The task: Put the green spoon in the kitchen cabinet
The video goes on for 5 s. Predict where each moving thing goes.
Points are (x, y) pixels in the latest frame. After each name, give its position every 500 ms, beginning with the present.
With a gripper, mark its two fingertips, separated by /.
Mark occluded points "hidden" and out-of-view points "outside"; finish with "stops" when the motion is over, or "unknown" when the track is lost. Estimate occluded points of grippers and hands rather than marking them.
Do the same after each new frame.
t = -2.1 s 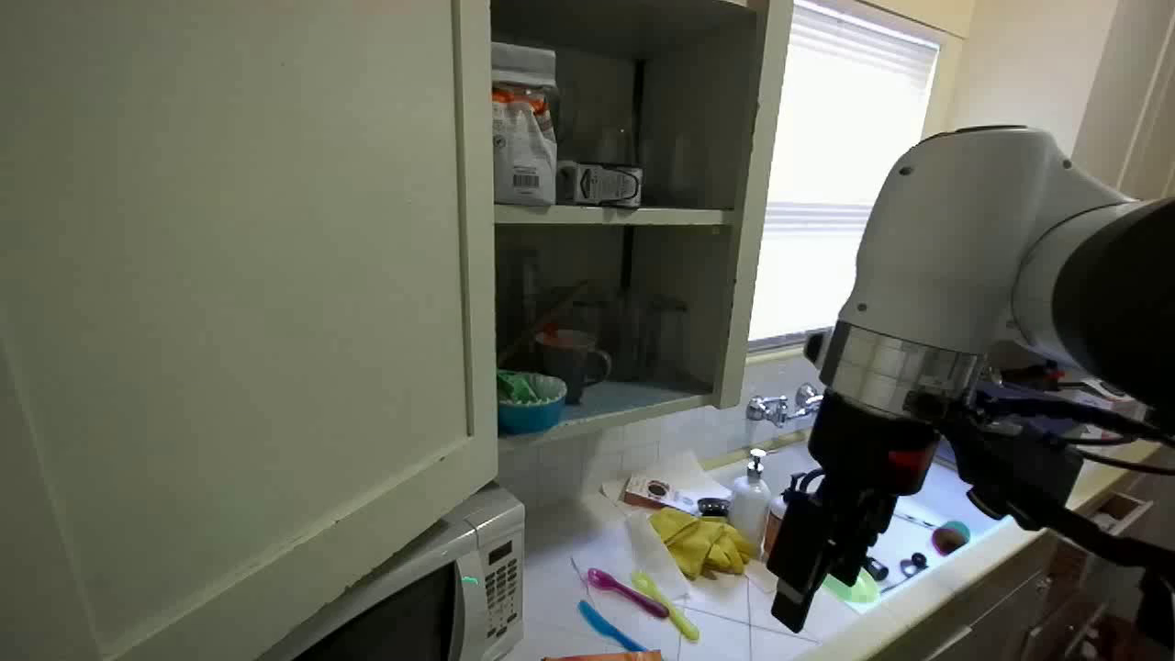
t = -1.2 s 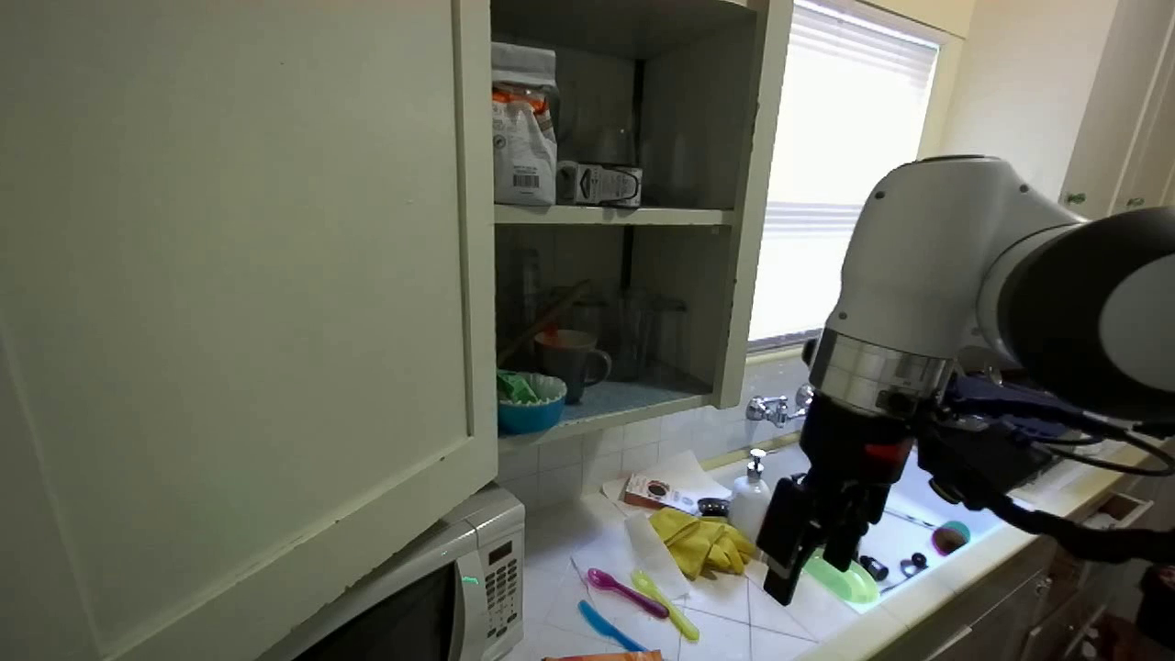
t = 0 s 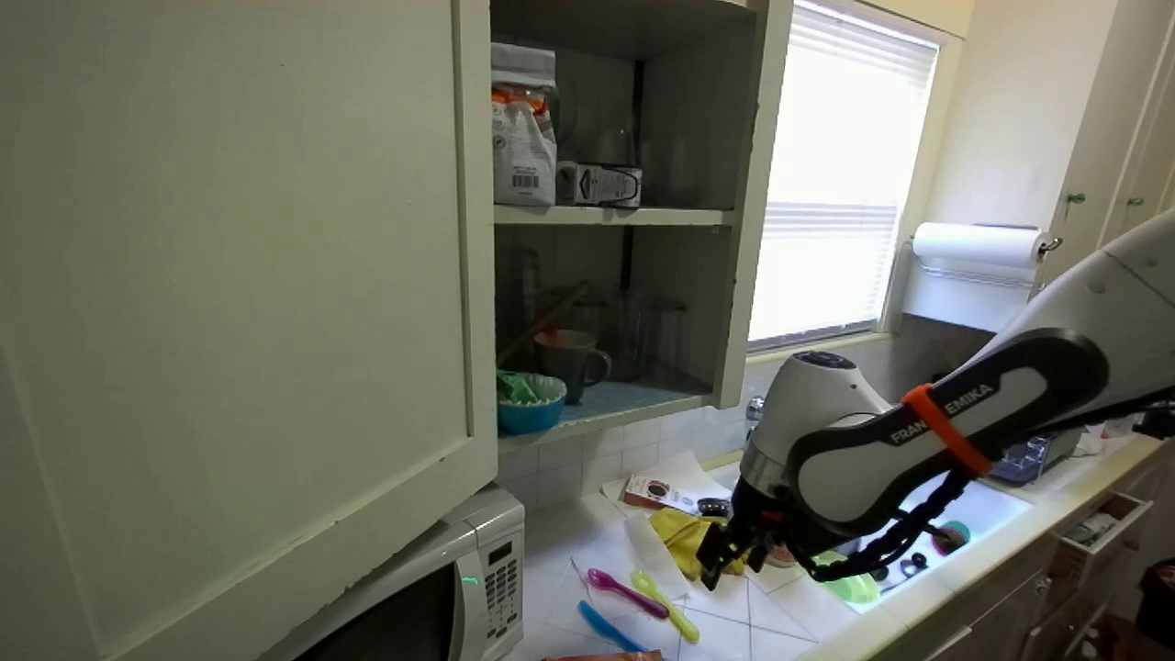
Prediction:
green plastic spoon: (665, 604) (665, 604) (665, 604) (665, 604) (665, 604) (665, 604) (665, 604) (668, 597) (673, 561) (699, 565) (721, 480)
gripper: (750, 568)/(709, 585) (738, 574)/(697, 589) (737, 573)/(695, 586) (723, 578)/(679, 588) (705, 593)/(669, 602) (689, 608)/(662, 617) (689, 617)/(666, 625) (683, 615)/(672, 619) (684, 583)/(673, 586) (717, 587)/(707, 588) (783, 510)/(776, 501)

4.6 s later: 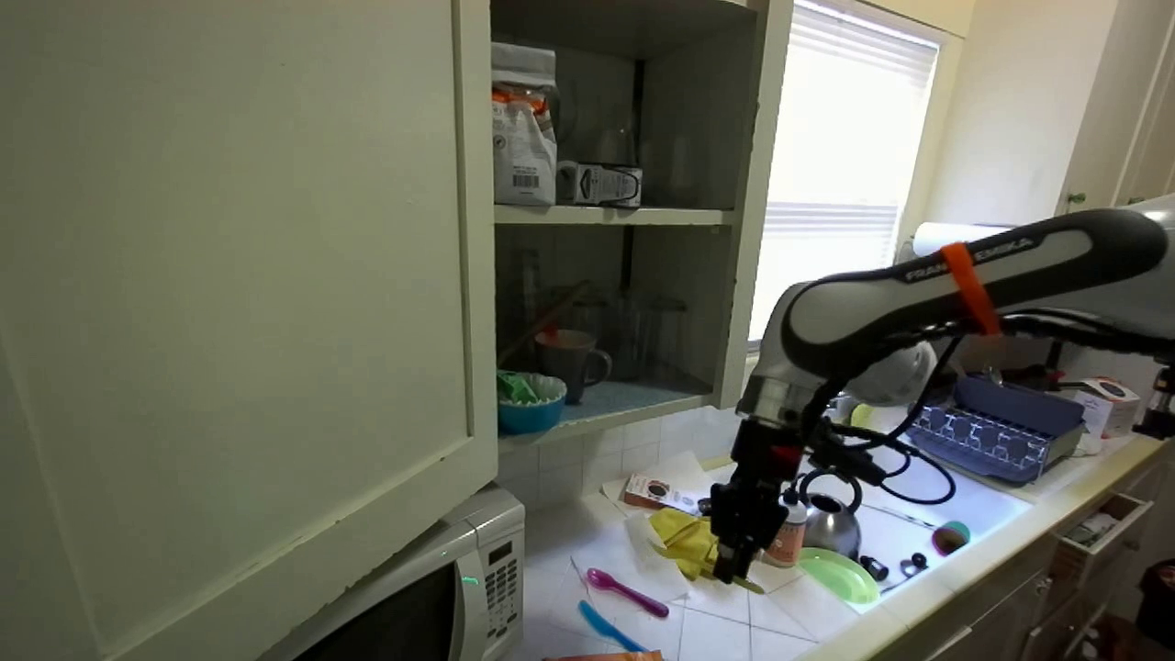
green plastic spoon: (705, 567) (725, 458) (719, 385) (686, 358) (638, 340) (605, 318) (597, 310) (593, 306) (582, 309) (573, 315) (568, 320)
gripper: (735, 581)/(725, 581) (781, 485)/(775, 474) (740, 390)/(735, 371) (722, 386)/(716, 368) (646, 356)/(641, 337) (609, 325)/(607, 307) (602, 322)/(600, 304) (598, 316)/(597, 298) (584, 315)/(583, 298) (573, 325)/(573, 309) (567, 324)/(568, 310)

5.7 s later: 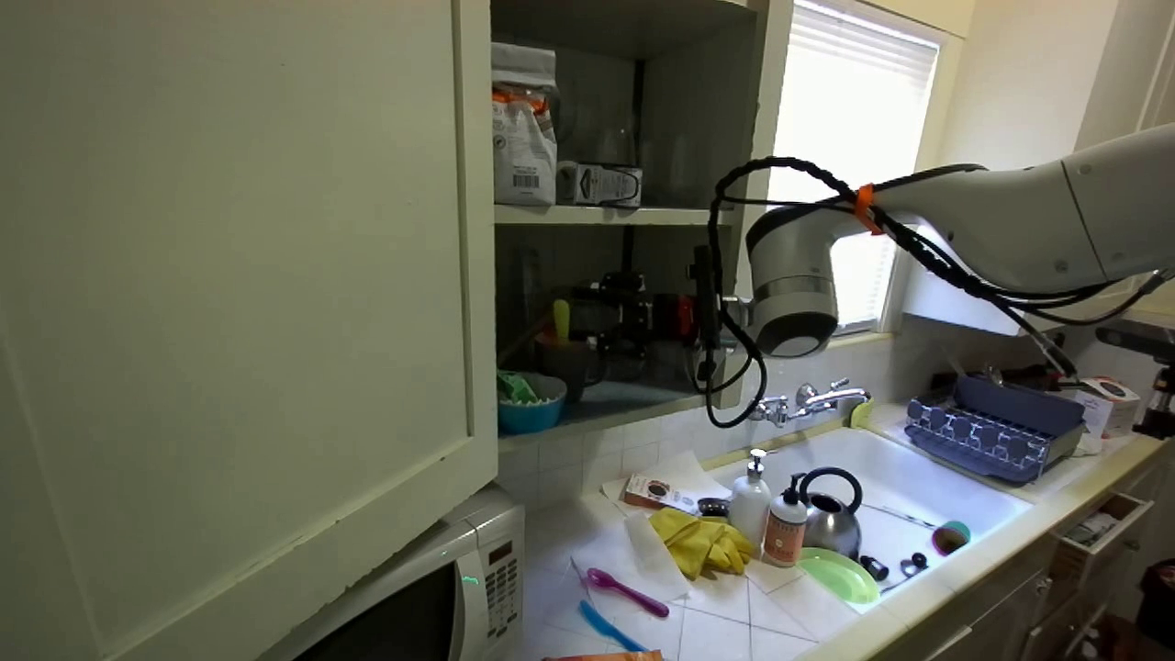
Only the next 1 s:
green plastic spoon: (562, 327) (558, 351) (558, 353)
gripper: (569, 336)/(571, 298) (598, 352)/(590, 296) (648, 366)/(628, 305)

